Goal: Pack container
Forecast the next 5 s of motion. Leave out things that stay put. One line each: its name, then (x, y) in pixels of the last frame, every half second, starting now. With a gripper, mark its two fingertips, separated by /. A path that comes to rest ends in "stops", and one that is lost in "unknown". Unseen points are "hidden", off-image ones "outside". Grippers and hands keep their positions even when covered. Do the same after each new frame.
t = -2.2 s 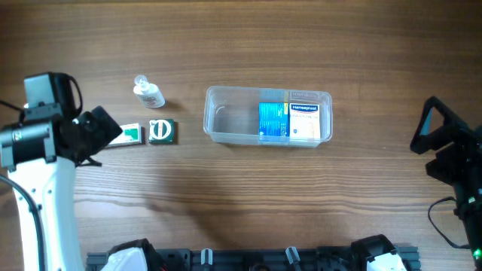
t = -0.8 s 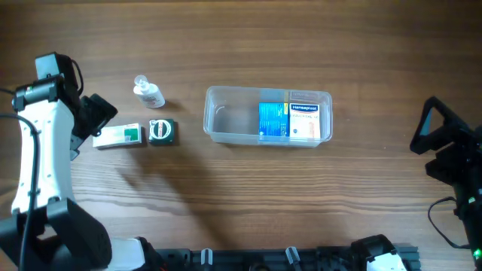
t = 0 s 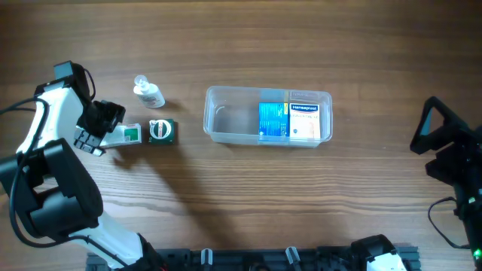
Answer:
white and green medicine box: (117, 136) (115, 140) (105, 135) (122, 112) (167, 90) hidden hidden (236, 117) hidden (238, 114) (238, 114)
robot's left gripper: (104, 151)/(120, 123) (113, 153)/(123, 129) (111, 151)/(114, 141) (111, 104)/(121, 95) (188, 81)/(203, 88) (234, 92)/(235, 95) (239, 92)/(241, 102) (239, 93)/(241, 109) (234, 80)/(242, 116) (235, 93)/(251, 101) (238, 110)/(238, 110)

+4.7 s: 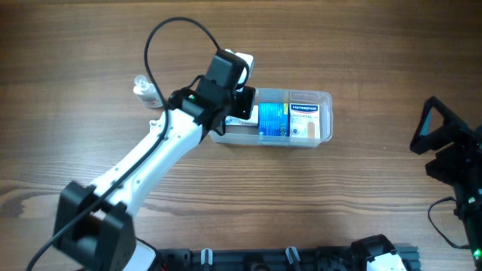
robot's left gripper: (245, 96)/(245, 96) (238, 115)/(238, 115) (239, 107)/(239, 107) (193, 105)/(224, 103) (136, 147)/(178, 133) (134, 138)/(172, 121) (147, 134)/(180, 128) (151, 131)/(182, 129) (162, 132)/(181, 132) (158, 130)/(177, 129) (193, 99)/(215, 101)

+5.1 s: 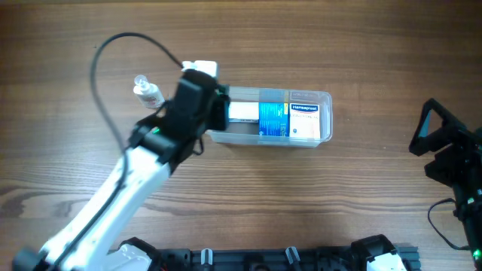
robot's left gripper: (204, 98)/(226, 100) (224, 105)/(243, 105) (229, 107)/(248, 108) (226, 116)/(245, 118) (237, 129)/(258, 132) (236, 128)/(255, 129) (233, 117)/(259, 114) (229, 120)/(253, 118) (234, 114)/(254, 112) (235, 96)/(238, 96) (120, 98)/(150, 83)

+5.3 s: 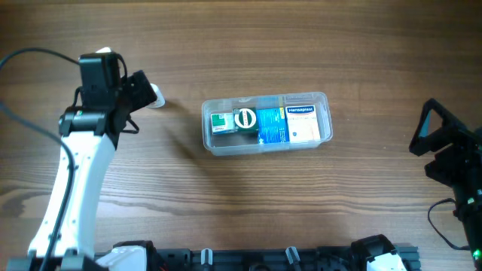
small white bottle: (149, 93) (149, 93) (149, 93) (149, 93) (150, 93) (171, 107) (200, 135) (230, 133) hidden hidden hidden
robot's left gripper: (117, 96)/(146, 84) (130, 90)/(155, 84) (132, 84)/(153, 80) (137, 84)/(152, 81) (140, 85)/(148, 85) (158, 98)/(168, 98) (184, 132)/(193, 132) (218, 124)/(227, 124) (229, 128)/(238, 128) (225, 122)/(237, 121) (222, 121)/(240, 121)

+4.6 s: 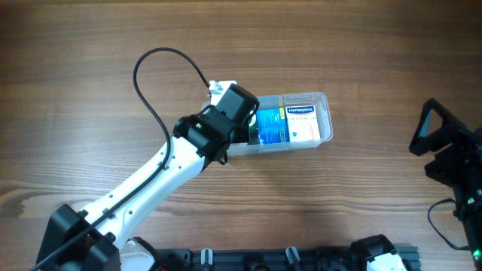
robot's left gripper: (224, 121)/(238, 121) (218, 122)/(241, 121) (137, 95)/(188, 91) (56, 187)/(103, 171) (67, 190)/(112, 176) (81, 181)/(112, 157) (113, 168)/(140, 149) (121, 167)/(147, 149) stops
robot's right gripper: (430, 102)/(478, 128) (430, 102)/(478, 128) (430, 102)/(478, 128) (430, 102)/(478, 128) (430, 102)/(478, 128) (430, 102)/(478, 128) (430, 102)/(478, 128) (430, 102)/(478, 128) (430, 102)/(478, 128) (439, 111)/outside (412, 137)/(445, 165)

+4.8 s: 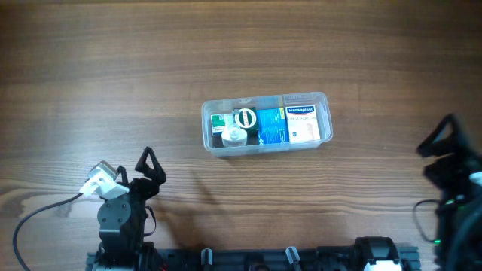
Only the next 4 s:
robot's right gripper: (448, 118)/outside (389, 155)/(416, 180) (375, 160)/(399, 185) stops

